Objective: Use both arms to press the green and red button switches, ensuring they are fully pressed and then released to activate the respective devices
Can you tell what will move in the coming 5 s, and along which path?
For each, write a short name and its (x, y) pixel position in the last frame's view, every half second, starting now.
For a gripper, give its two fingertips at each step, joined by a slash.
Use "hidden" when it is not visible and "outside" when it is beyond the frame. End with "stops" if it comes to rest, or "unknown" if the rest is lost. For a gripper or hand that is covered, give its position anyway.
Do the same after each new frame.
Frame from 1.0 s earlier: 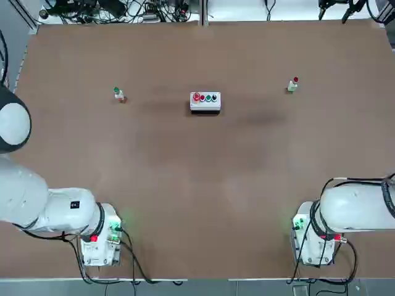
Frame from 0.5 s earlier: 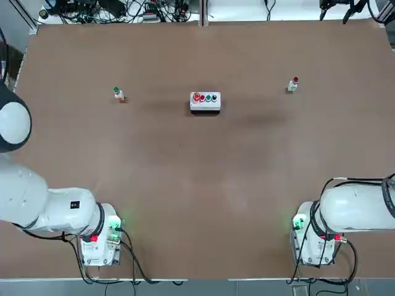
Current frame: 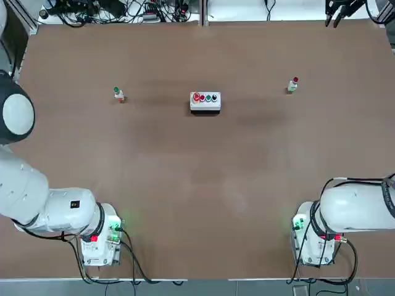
left gripper: (67, 17)/(88, 17) (87, 32)/(101, 32) (97, 48)/(105, 49) (106, 68)/(109, 68) (109, 79)/(111, 79) (112, 85)/(114, 85) (113, 88)/(115, 88) (114, 90)/(117, 90) stops
right gripper: (327, 27)/(335, 28) (320, 33)/(322, 34) (308, 46)/(310, 46) (301, 57)/(302, 58) (300, 65)/(302, 66) (298, 71)/(300, 71) (298, 72)/(299, 73) stops

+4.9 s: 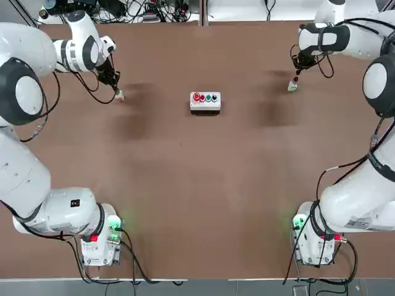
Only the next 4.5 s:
left gripper: (115, 91)/(117, 90) (115, 91)/(117, 90) (115, 91)/(117, 91) (115, 91)/(118, 91) (115, 91)/(118, 91) (115, 91)/(117, 91) (114, 88)/(117, 88) (107, 73)/(111, 72) (85, 40)/(97, 39) (66, 22)/(89, 21)
right gripper: (296, 75)/(298, 75) (298, 71)/(300, 72) (299, 66)/(303, 67) (295, 59)/(311, 61) (298, 49)/(315, 52) (307, 36)/(327, 38) (309, 28)/(331, 30) (311, 23)/(333, 25) (312, 22)/(335, 23) (313, 20)/(336, 22)

